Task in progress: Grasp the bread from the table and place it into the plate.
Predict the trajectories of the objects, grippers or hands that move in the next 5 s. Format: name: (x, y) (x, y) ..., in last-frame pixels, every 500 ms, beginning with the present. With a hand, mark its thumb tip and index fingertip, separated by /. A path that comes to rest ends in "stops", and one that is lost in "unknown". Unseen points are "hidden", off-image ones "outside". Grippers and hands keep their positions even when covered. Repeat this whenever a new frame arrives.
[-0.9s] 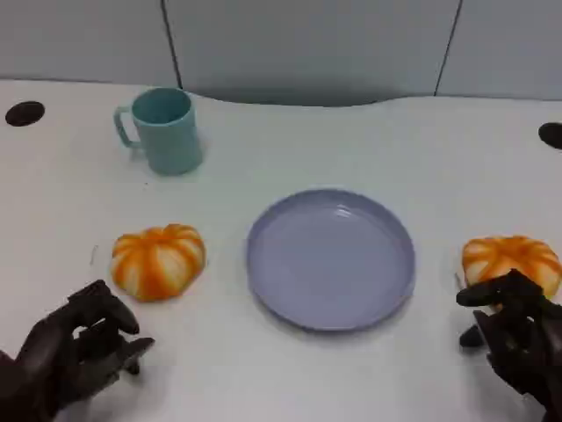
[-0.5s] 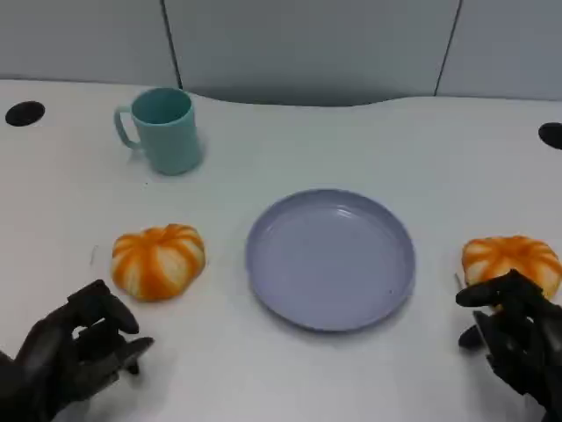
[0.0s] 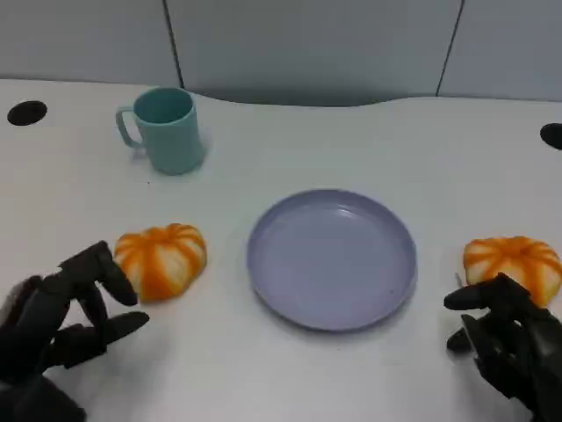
orange striped bread: (159, 262) (159, 262) (159, 262) (160, 260) (162, 260) (174, 241) (199, 206) (259, 187) (323, 209) (318, 253) (317, 271)
left robot hand: (147, 317)/(133, 302) (138, 306)/(161, 248) (141, 289)/(171, 207) (145, 291)/(166, 212) (151, 296)/(172, 228) (162, 273)/(177, 221) (178, 241)/(197, 192) (229, 223)/(257, 175) (287, 239)/(325, 194) (282, 274)/(327, 229) (268, 267)/(313, 195)
right robot hand: (449, 345)/(446, 302) (446, 343)/(443, 300) (443, 343)/(441, 299) (443, 346)/(439, 301) (444, 351)/(441, 306) (444, 353)/(442, 308) (444, 349)/(441, 305) (444, 348)/(441, 304) (444, 353)/(441, 308) (444, 356)/(441, 312) (445, 358)/(441, 313)

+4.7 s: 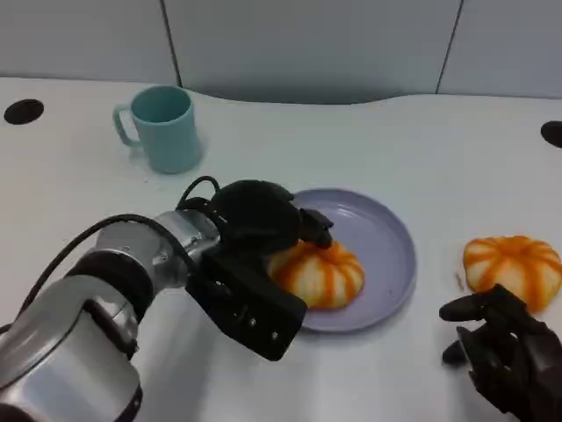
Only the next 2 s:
left robot hand: (279, 288)/(328, 244) (260, 252)/(303, 162) (232, 237)/(263, 123) (176, 304)/(175, 250) (162, 354)/(146, 340)
right robot hand: (444, 358)/(441, 313) (445, 358)/(441, 313) (446, 358)/(442, 312) (447, 355)/(444, 310) (460, 356)/(455, 310)

